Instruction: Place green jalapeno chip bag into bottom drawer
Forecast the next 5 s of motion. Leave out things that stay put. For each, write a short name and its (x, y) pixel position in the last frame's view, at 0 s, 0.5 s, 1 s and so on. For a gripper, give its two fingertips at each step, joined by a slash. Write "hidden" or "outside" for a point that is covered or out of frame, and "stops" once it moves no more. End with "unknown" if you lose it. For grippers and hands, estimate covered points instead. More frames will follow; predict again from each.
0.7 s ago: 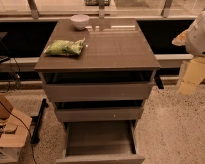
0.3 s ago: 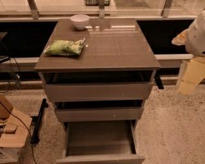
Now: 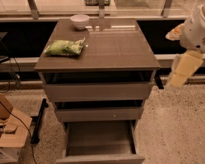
green jalapeno chip bag: (65, 48) (65, 48) (65, 48) (65, 48) (65, 48) (65, 48) (65, 48) (64, 48) (62, 48) (63, 48) (68, 51)
robot gripper: (171, 88)/(167, 37) (135, 69)/(139, 24) (124, 63)/(129, 20) (109, 63)/(118, 26) (95, 62)/(105, 30) (84, 61)/(94, 34) (76, 59)/(85, 36) (72, 58)/(80, 38) (69, 58)/(76, 40) (71, 55)/(74, 46) (78, 50)/(78, 47)

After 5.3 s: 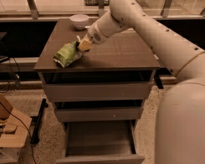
green jalapeno chip bag: (70, 53) (78, 64) (86, 84) (88, 107) (90, 122) (89, 124) (89, 128) (91, 134) (92, 143) (90, 144) (88, 146)
robot gripper: (79, 49)/(79, 46) (90, 57)/(90, 54) (97, 76)/(97, 72) (99, 101)/(98, 98) (99, 118)/(99, 116) (97, 121)/(97, 118) (97, 127)/(97, 125) (99, 134)/(99, 132) (99, 144)/(99, 142) (97, 145)/(97, 143) (95, 147)/(95, 144)

